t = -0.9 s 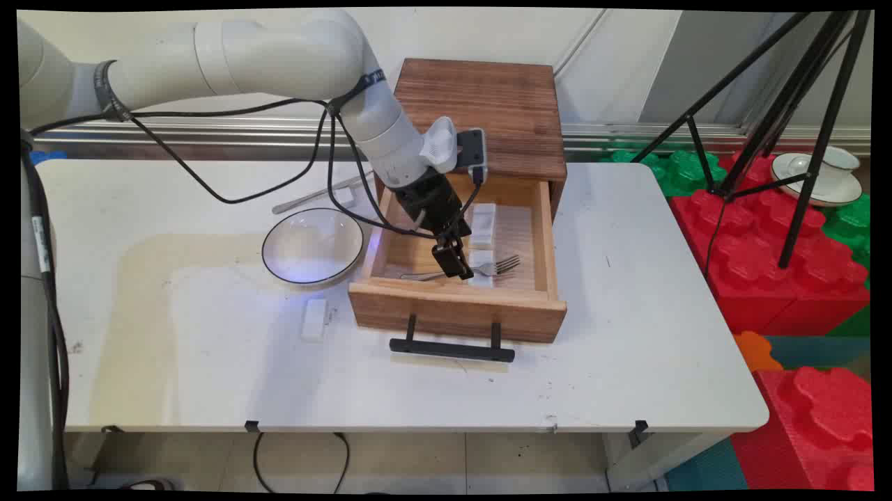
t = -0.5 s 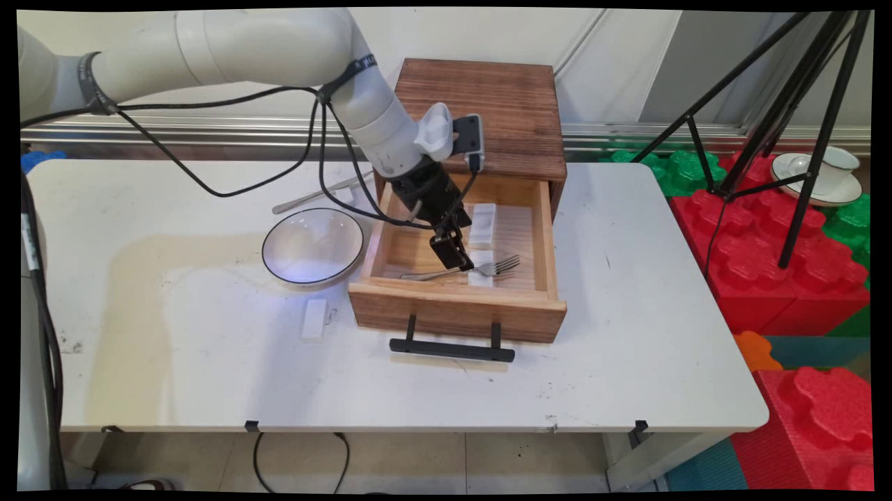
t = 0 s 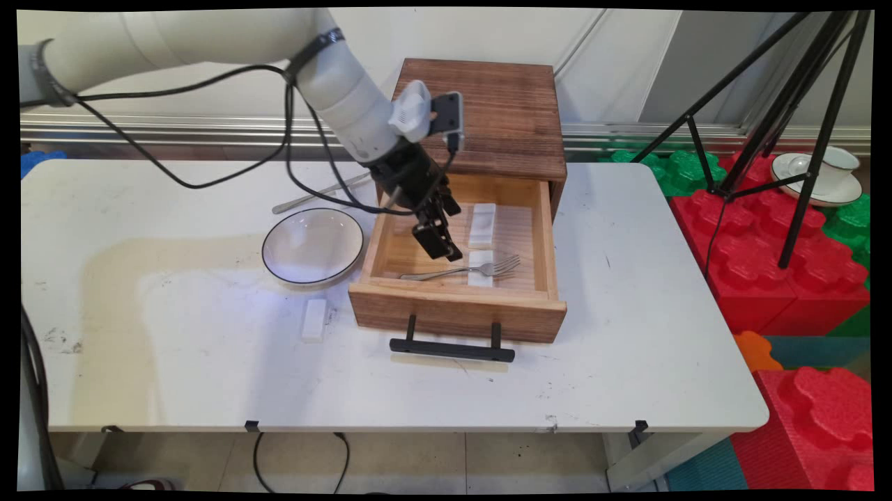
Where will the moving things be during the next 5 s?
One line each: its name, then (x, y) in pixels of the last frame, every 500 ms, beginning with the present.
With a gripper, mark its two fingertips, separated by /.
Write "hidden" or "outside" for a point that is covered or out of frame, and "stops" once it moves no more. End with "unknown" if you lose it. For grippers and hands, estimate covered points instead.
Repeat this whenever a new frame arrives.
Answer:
black robot gripper: (457, 256)/(456, 210) (422, 240)/(422, 192) (377, 219)/(377, 170) (343, 204)/(342, 157) (313, 191)/(310, 147) (283, 178)/(278, 137) (286, 183)/(281, 145) (297, 192)/(292, 157) (308, 200)/(302, 168) (316, 199)/(312, 176) (325, 198)/(322, 184)

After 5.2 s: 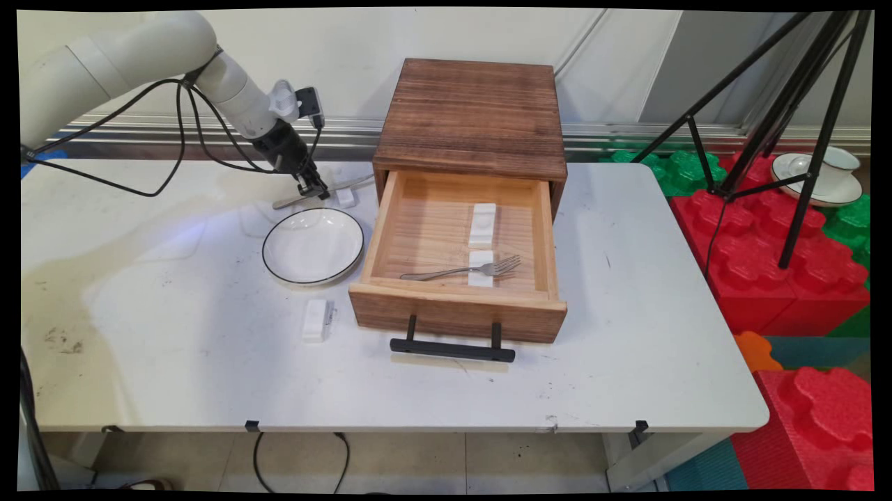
silver table knife: (325, 192) (321, 189) (311, 185) (298, 179) (292, 167) (305, 155) (347, 153) (389, 156) (432, 176) (455, 190) (467, 206)
black robot gripper: (325, 196)/(323, 188) (321, 195)/(320, 186) (311, 191)/(309, 182) (299, 186)/(298, 176) (293, 176)/(292, 166) (307, 164)/(305, 153) (348, 162)/(347, 151) (390, 164)/(389, 153) (431, 184)/(429, 173) (453, 200)/(452, 188) (464, 214)/(462, 204)

